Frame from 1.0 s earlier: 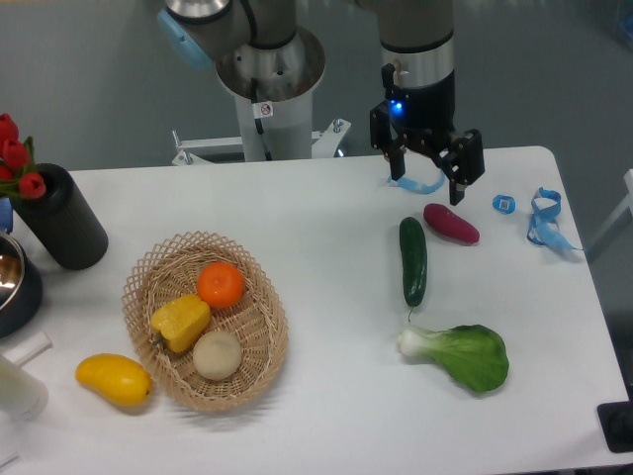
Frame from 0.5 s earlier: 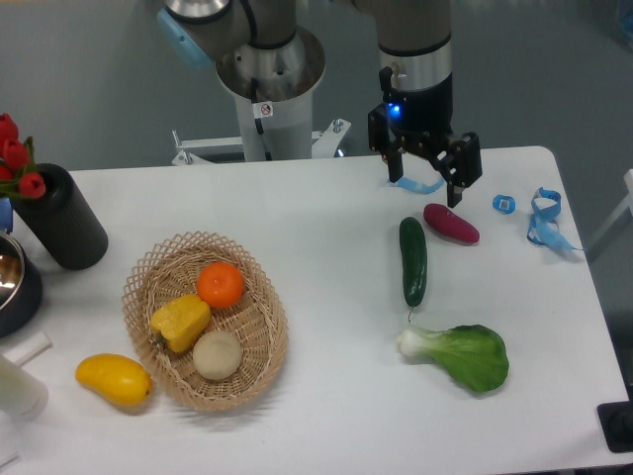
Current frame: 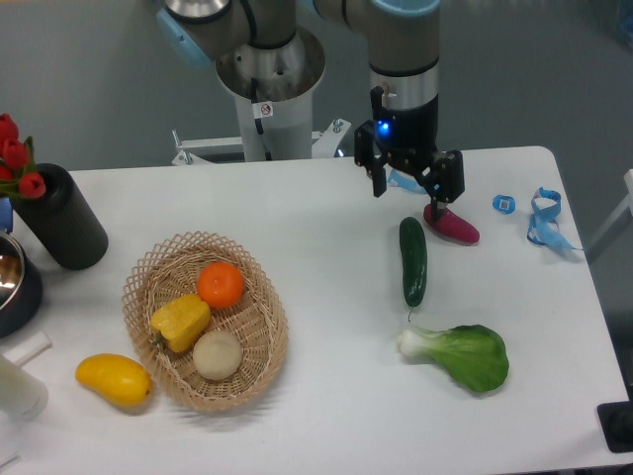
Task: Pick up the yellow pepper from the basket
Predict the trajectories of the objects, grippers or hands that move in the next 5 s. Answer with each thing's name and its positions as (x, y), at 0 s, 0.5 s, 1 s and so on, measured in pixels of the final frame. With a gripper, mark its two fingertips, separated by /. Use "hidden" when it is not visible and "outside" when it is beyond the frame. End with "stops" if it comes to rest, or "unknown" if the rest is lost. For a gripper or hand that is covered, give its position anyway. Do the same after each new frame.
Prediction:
yellow bell pepper: (180, 323) (180, 323) (180, 323) (180, 323) (180, 323) (180, 323) (180, 323) (179, 324) (179, 325) (221, 322) (334, 307)
gripper: (433, 218)/(381, 194) (399, 245)/(344, 225) (329, 280)/(275, 259) (248, 302)/(204, 272) (208, 315)/(170, 280) (198, 324)/(161, 290) (197, 328)/(159, 295) (198, 331)/(160, 298) (186, 326)/(172, 313) (199, 324)/(184, 313) (364, 289)/(341, 285)

